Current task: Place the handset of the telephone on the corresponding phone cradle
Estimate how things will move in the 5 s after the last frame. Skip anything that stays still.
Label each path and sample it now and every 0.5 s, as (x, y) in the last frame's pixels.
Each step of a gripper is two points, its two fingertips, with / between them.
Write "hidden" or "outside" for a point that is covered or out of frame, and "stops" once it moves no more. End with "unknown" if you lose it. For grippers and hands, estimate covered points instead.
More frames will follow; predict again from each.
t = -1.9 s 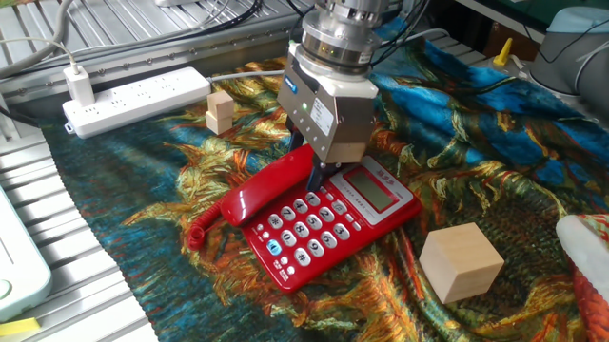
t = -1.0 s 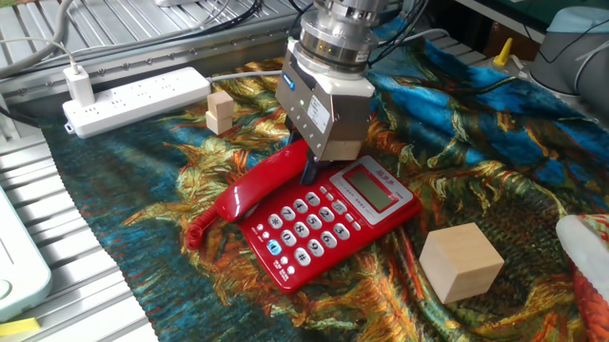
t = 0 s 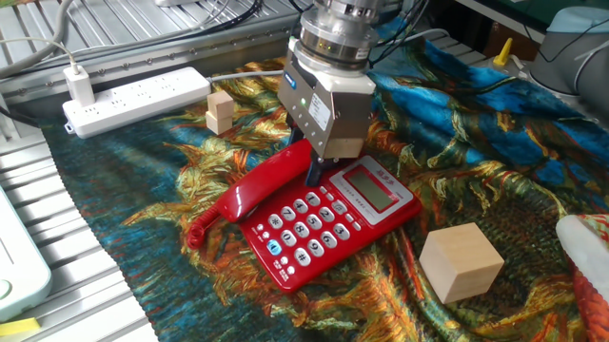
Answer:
red telephone handset: (282, 175) (282, 175) (282, 175) (283, 176) (283, 177) (280, 174) (282, 172) (286, 172) (289, 171) stops
gripper: (315, 177)/(297, 148) (319, 183)/(293, 145) (319, 178)/(294, 144) (321, 177)/(302, 149) (318, 176)/(303, 154) (311, 165)/(306, 155) (311, 158)/(309, 155) (316, 159)/(314, 156) (321, 158)/(319, 155) (325, 156)/(324, 153) (327, 155)/(325, 152)

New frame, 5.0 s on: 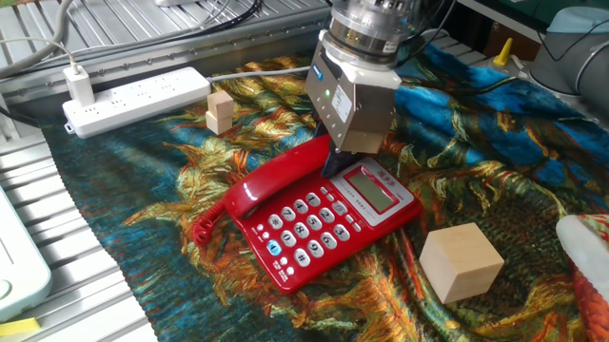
gripper: (327, 155)/(325, 152) (328, 157)/(326, 154) (326, 157)/(325, 154) (324, 156)/(323, 153) (329, 169)/(318, 150) (326, 170)/(314, 151) (326, 167)/(313, 148) (340, 163)/(327, 144) (344, 156)/(336, 144) stops

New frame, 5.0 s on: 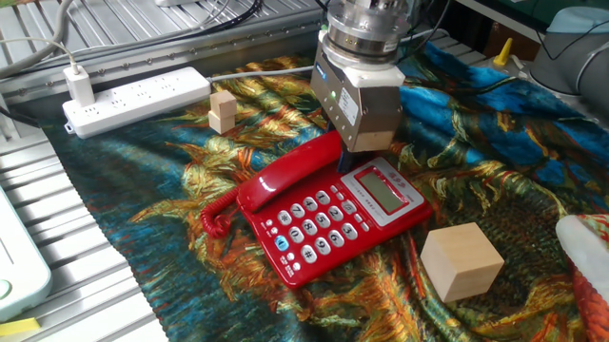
gripper: (345, 154)/(339, 144) (346, 161)/(333, 141) (346, 167)/(324, 139) (344, 167)/(323, 138) (342, 162)/(329, 143) (338, 158)/(332, 148) (341, 162)/(329, 142) (346, 167)/(326, 138) (345, 167)/(324, 138) (343, 165)/(322, 136) (339, 162)/(318, 133)

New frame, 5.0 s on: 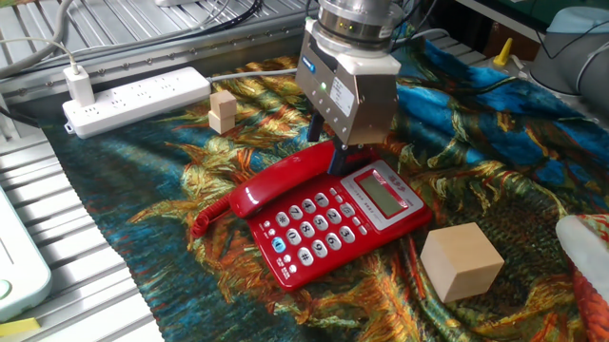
gripper: (339, 162)/(318, 133) (338, 166)/(312, 137) (331, 161)/(312, 143) (322, 160)/(304, 142) (327, 170)/(295, 142) (324, 176)/(296, 151) (325, 175)/(302, 148) (328, 159)/(326, 156) (330, 154)/(328, 150) (333, 153)/(332, 150) (343, 149)/(341, 146)

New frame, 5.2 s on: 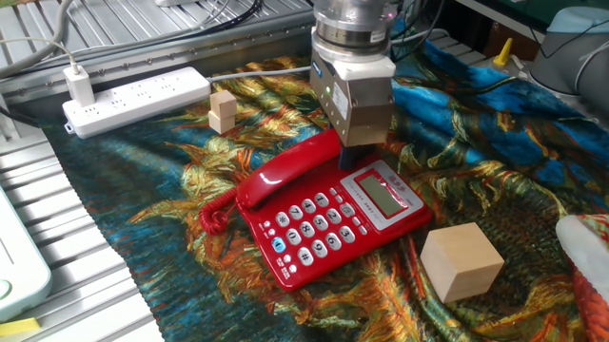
gripper: (346, 148)/(344, 145) (349, 149)/(348, 146) (351, 150)/(349, 147) (346, 151)/(344, 148) (348, 150)/(346, 148) (351, 151)/(349, 149) (351, 157)/(344, 148) (350, 157)/(335, 140) (348, 152)/(332, 135) stops

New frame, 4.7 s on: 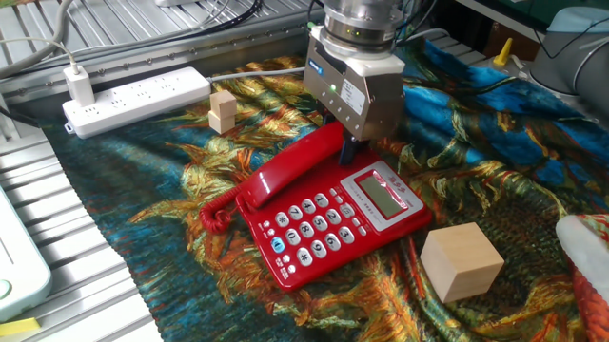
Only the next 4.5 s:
gripper: (348, 152)/(332, 135) (346, 153)/(332, 135) (348, 155)/(334, 137) (355, 162)/(332, 135) (356, 161)/(332, 136) (354, 143)/(337, 126) (350, 119)/(333, 102) (320, 90)/(317, 88) (294, 82)/(292, 79) (283, 79)/(281, 77)

